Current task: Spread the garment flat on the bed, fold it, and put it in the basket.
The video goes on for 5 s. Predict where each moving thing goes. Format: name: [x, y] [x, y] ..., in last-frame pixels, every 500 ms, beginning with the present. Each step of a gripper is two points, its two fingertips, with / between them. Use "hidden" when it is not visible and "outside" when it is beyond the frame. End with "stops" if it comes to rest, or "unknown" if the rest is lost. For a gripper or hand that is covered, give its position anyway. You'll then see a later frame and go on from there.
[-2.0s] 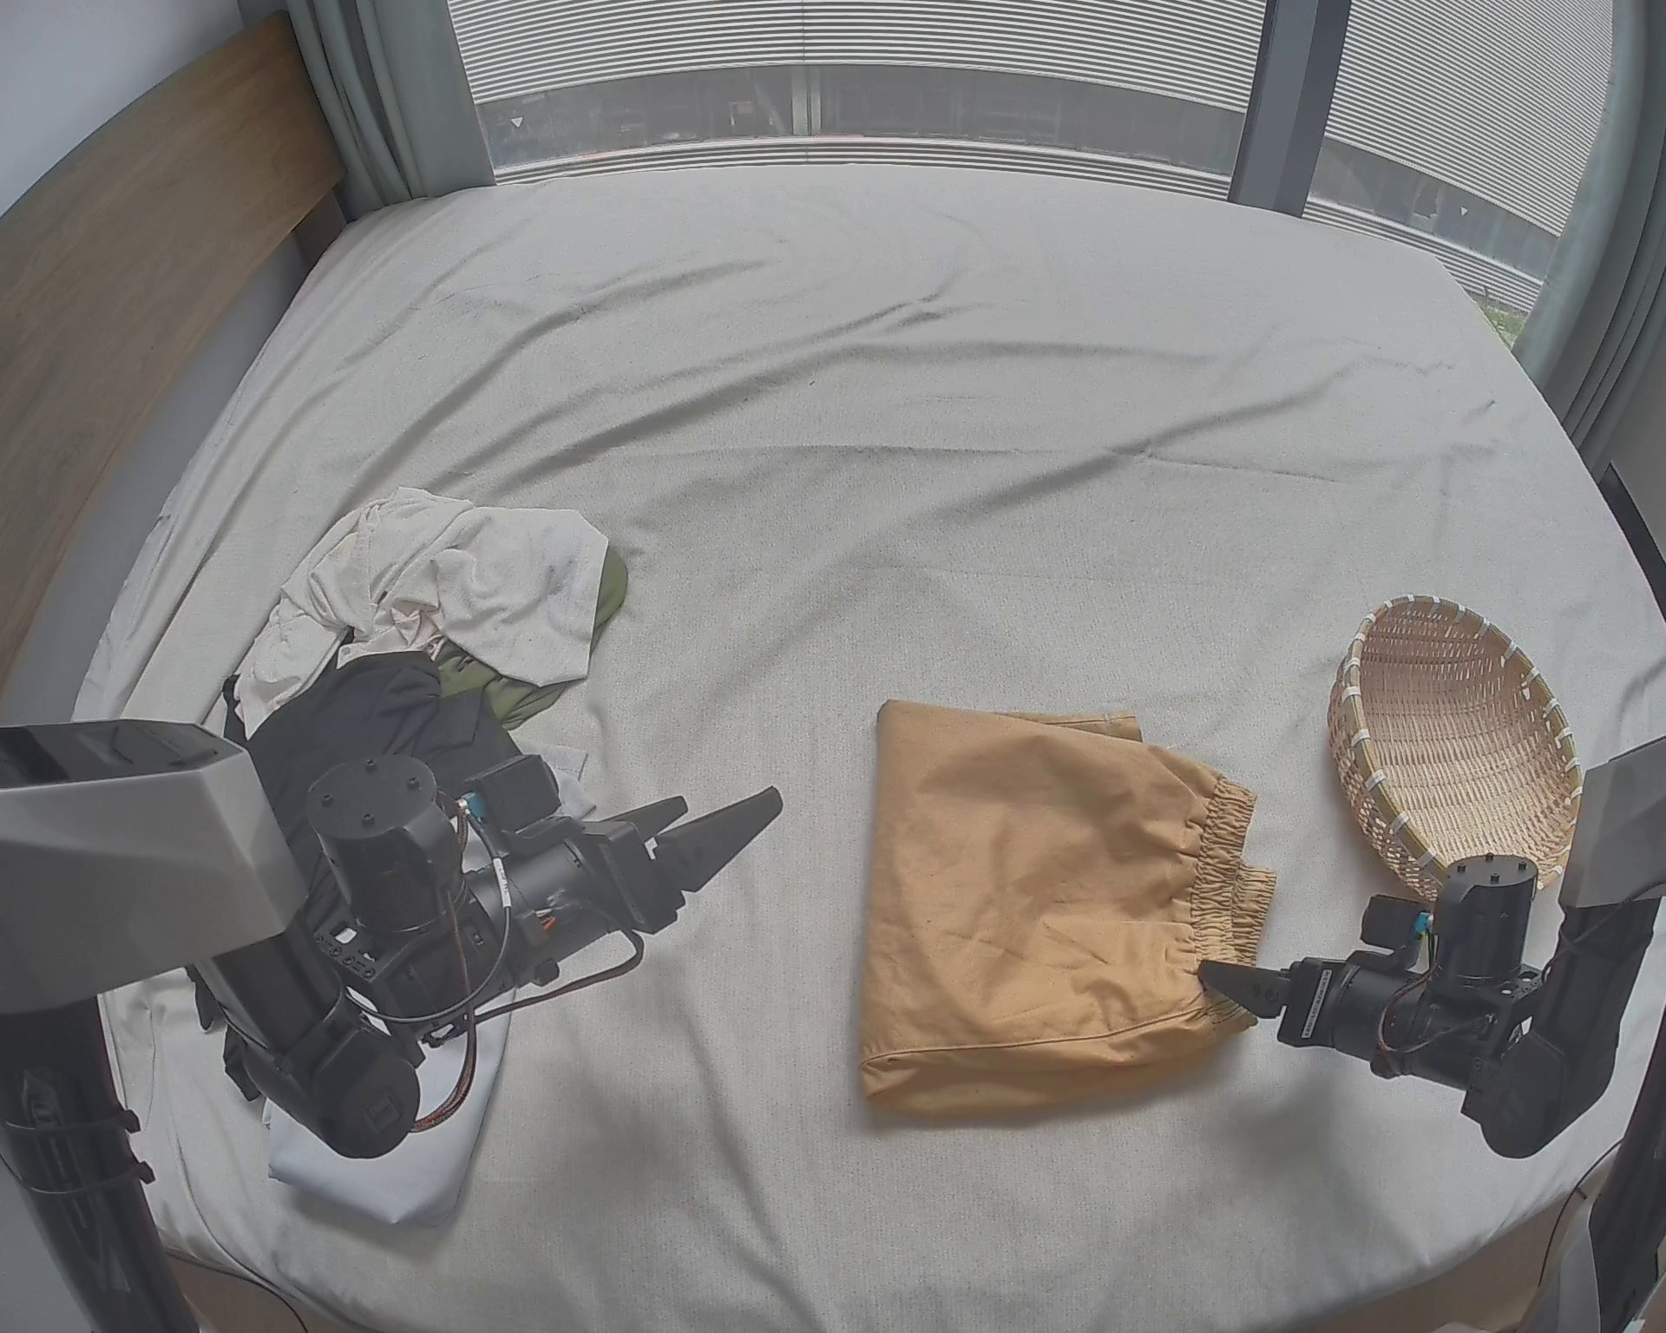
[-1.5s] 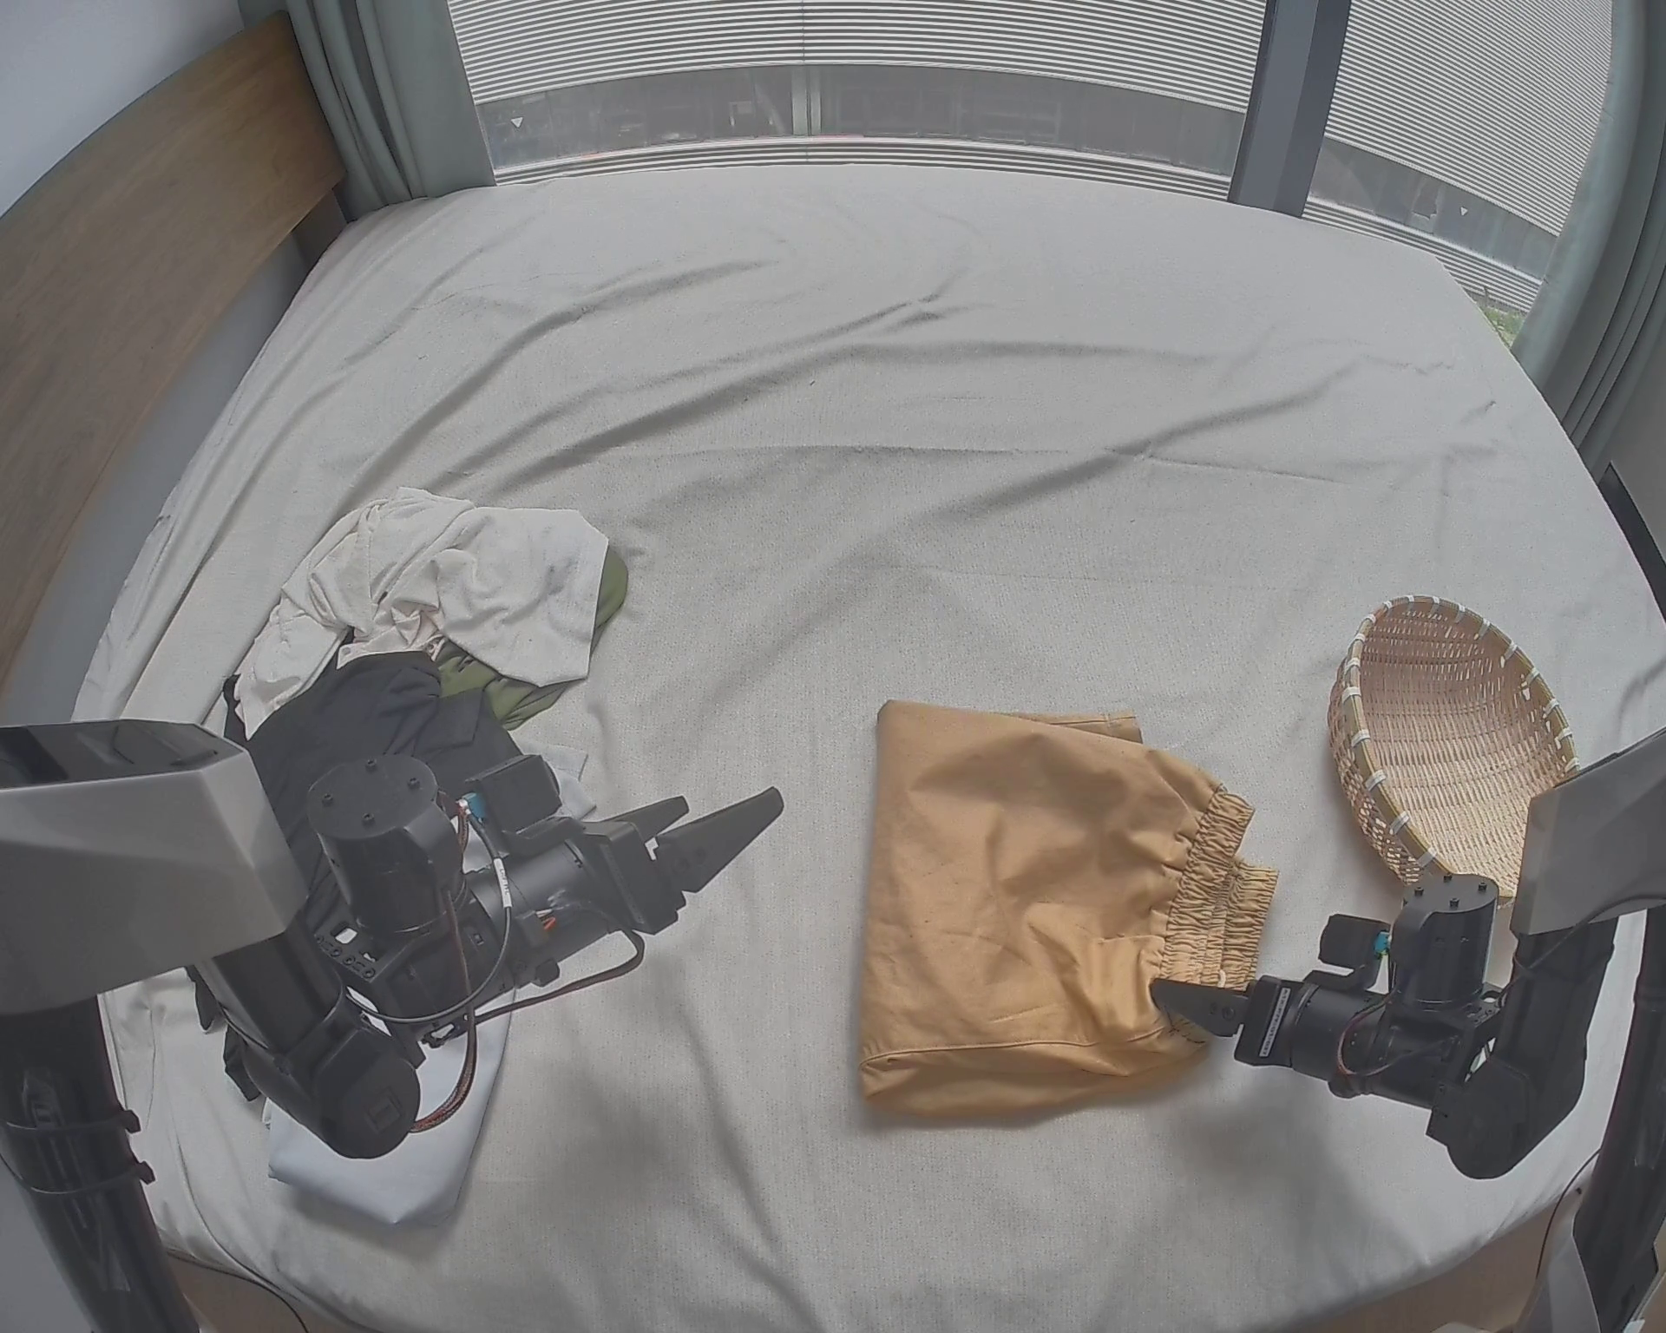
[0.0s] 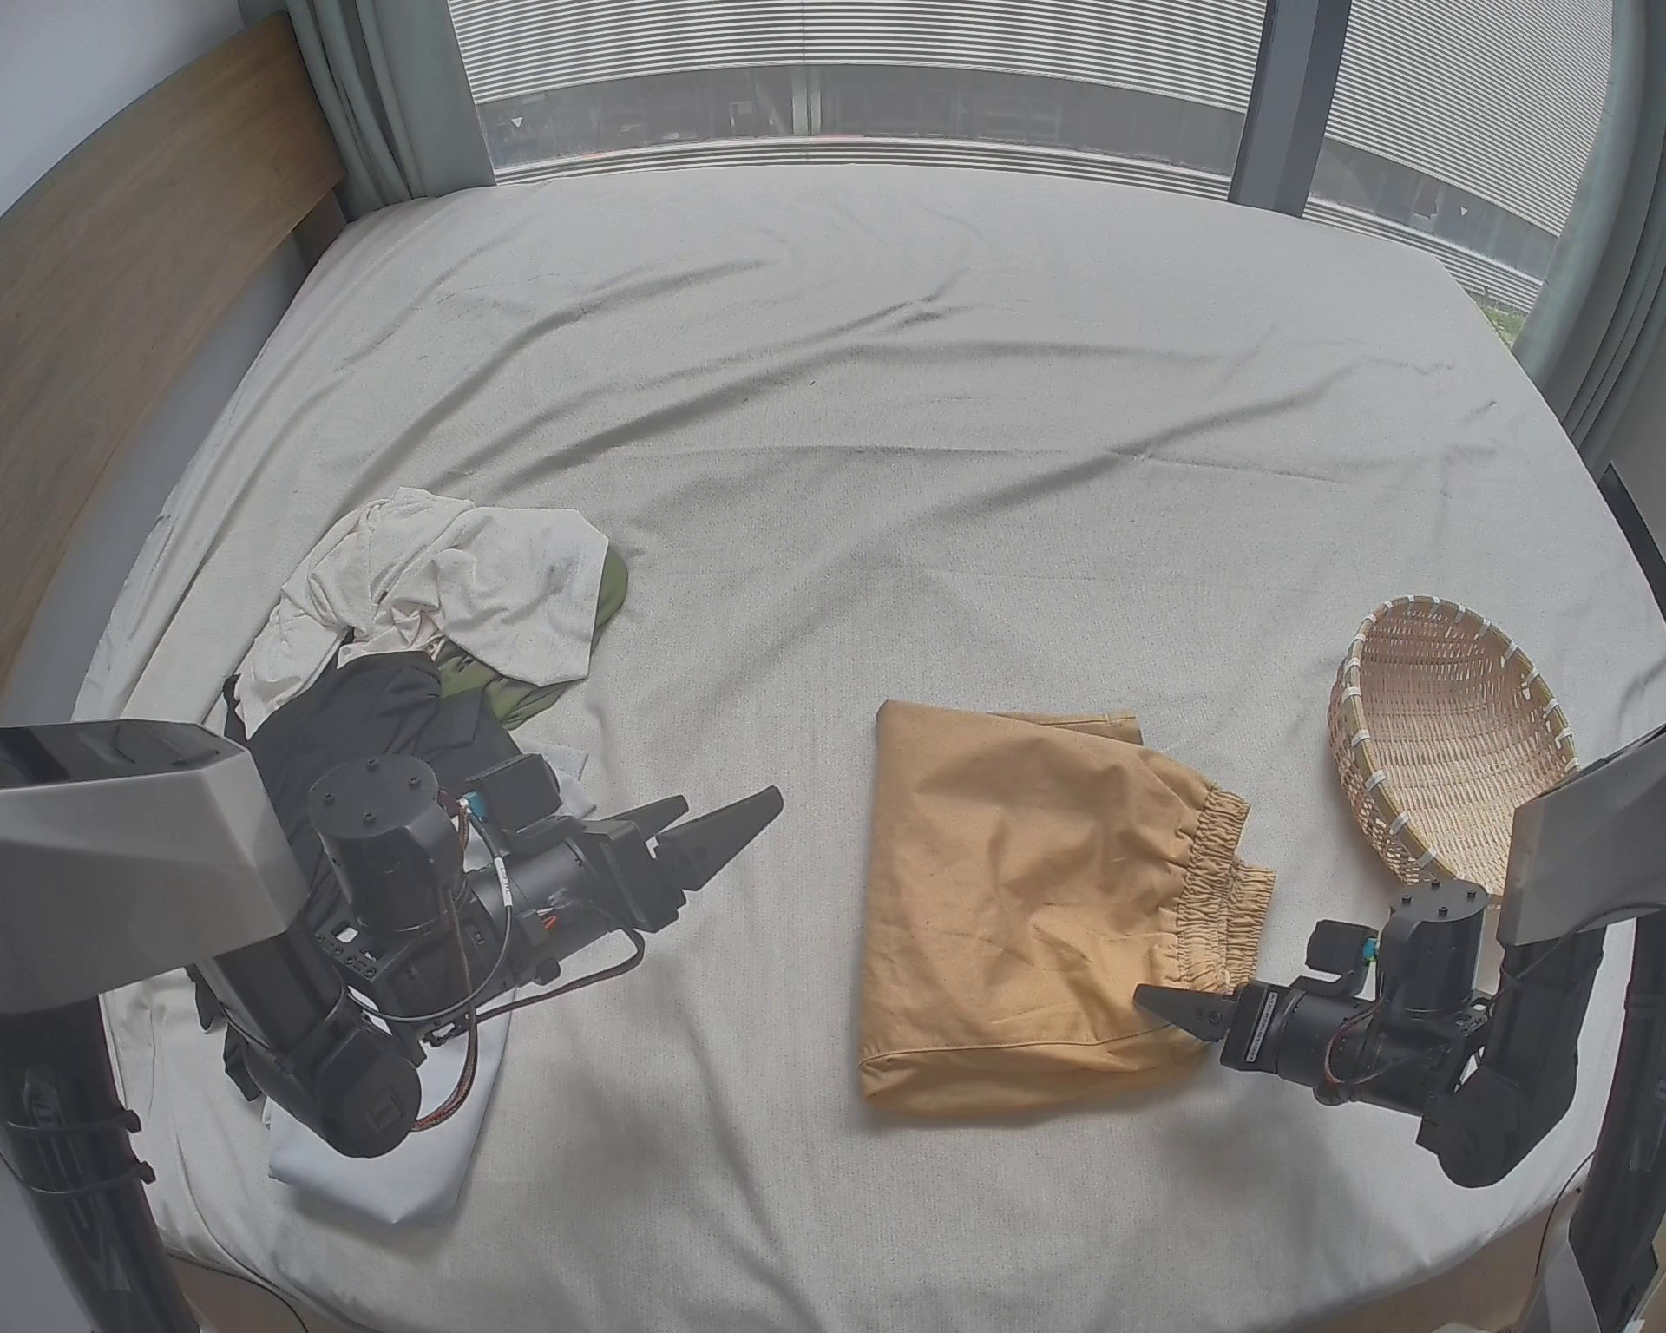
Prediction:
tan folded shorts: [1052, 909] [1052, 909] [1046, 909] [1044, 906] [1023, 893] [1028, 850] [1033, 808] [1039, 765] [1087, 723] [1136, 680] [1248, 603]
robot's right gripper: [1139, 991]/[1215, 1003] [1101, 1008]/[1177, 1014] [1106, 995]/[1143, 999] [1111, 990]/[1126, 991] [1088, 927]/[1102, 925] [1082, 869]/[1094, 865] [1083, 818]/[1094, 810] [1116, 720]/[1123, 714] [1153, 651]/[1159, 649] [1217, 609]/[1225, 610] [1334, 533]/[1343, 536]

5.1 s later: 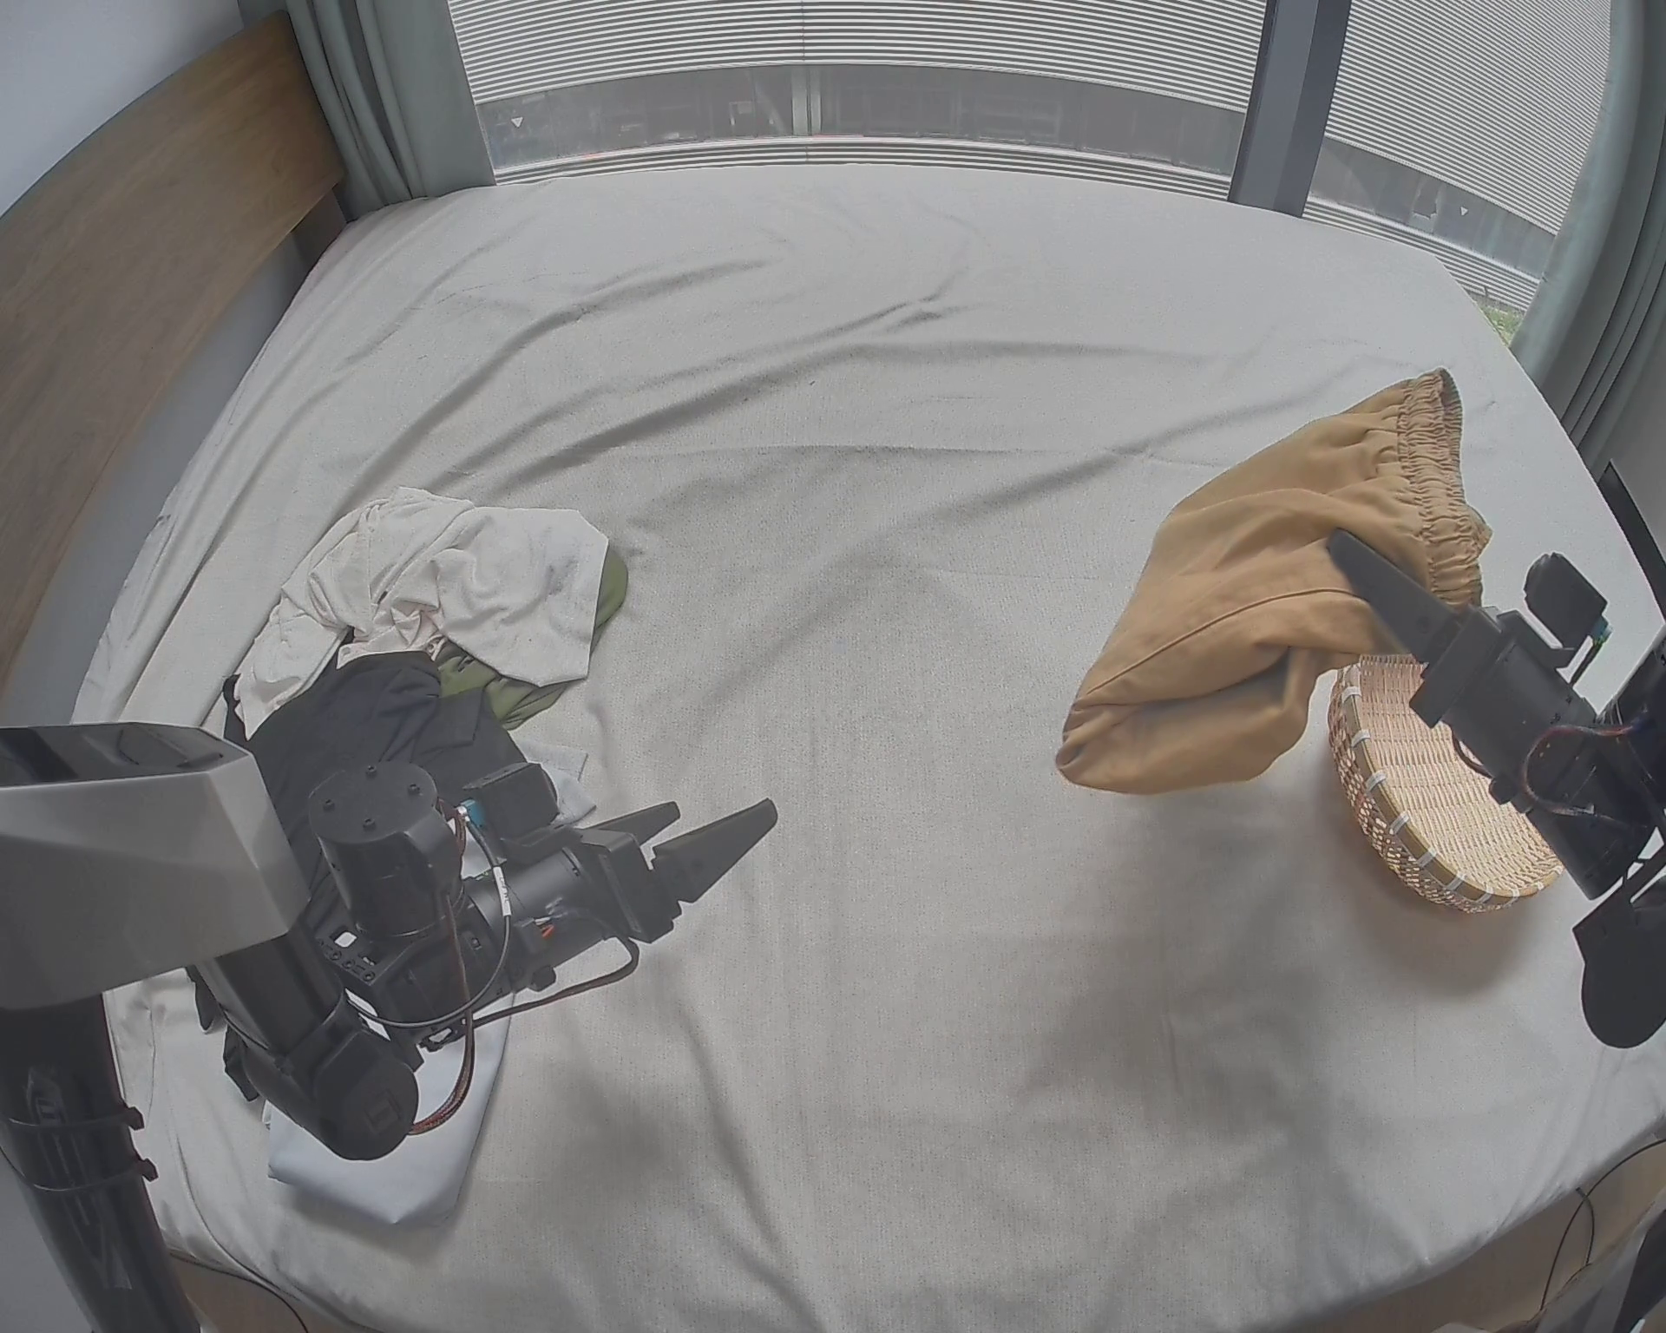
tan folded shorts: [1275, 586] [1390, 555] [1426, 587] [1449, 615] [1452, 636] [1455, 657] [1448, 689] [1440, 724] stops
robot's left gripper: [674, 807]/[767, 811] [675, 809]/[768, 813] [677, 812]/[770, 816] [678, 815]/[771, 819] [679, 817]/[773, 821] [680, 818]/[773, 822] [679, 816]/[773, 820] [679, 814]/[772, 819] [633, 751]/[723, 748] [451, 757]/[516, 772] [347, 908]/[409, 971]
robot's right gripper: [1353, 525]/[1363, 527] [1430, 510]/[1443, 511] [1487, 546]/[1501, 548] [1513, 605]/[1528, 606] [1526, 647]/[1541, 648] [1527, 657]/[1542, 657] [1500, 657]/[1575, 658] [1438, 657]/[1517, 643] [1283, 780]/[1366, 715] [1353, 879]/[1425, 786] [1513, 1011]/[1568, 905]

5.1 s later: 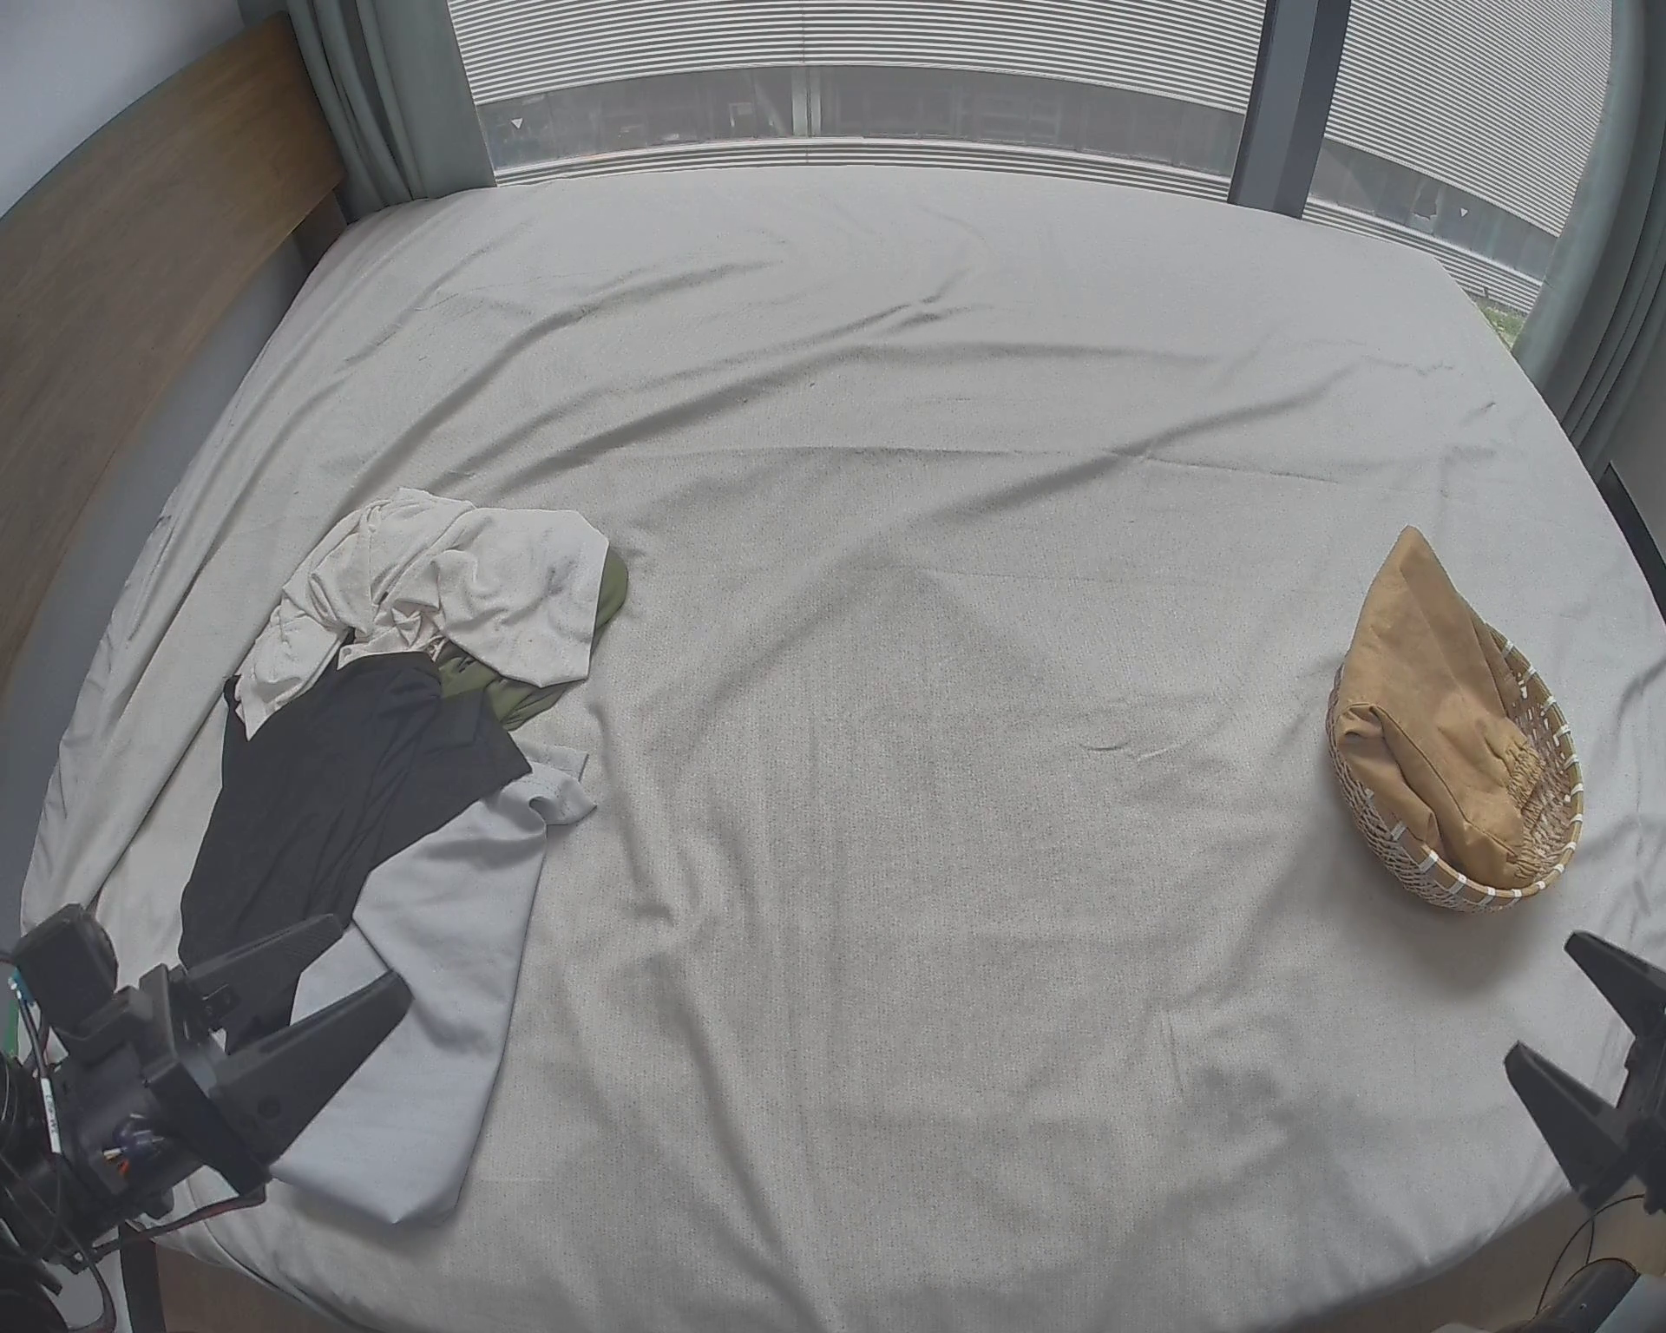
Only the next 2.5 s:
robot's left gripper: [319, 930]/[384, 994] [182, 1080]/[257, 1164] [88, 1106]/[190, 1172] [52, 1098]/[172, 1165] [72, 1113]/[184, 1177] [77, 1114]/[196, 1187]
robot's right gripper: [1525, 1058]/[1584, 952] [1556, 1117]/[1635, 1049] [1577, 1105]/[1660, 1051] [1576, 1107]/[1660, 1051] stops

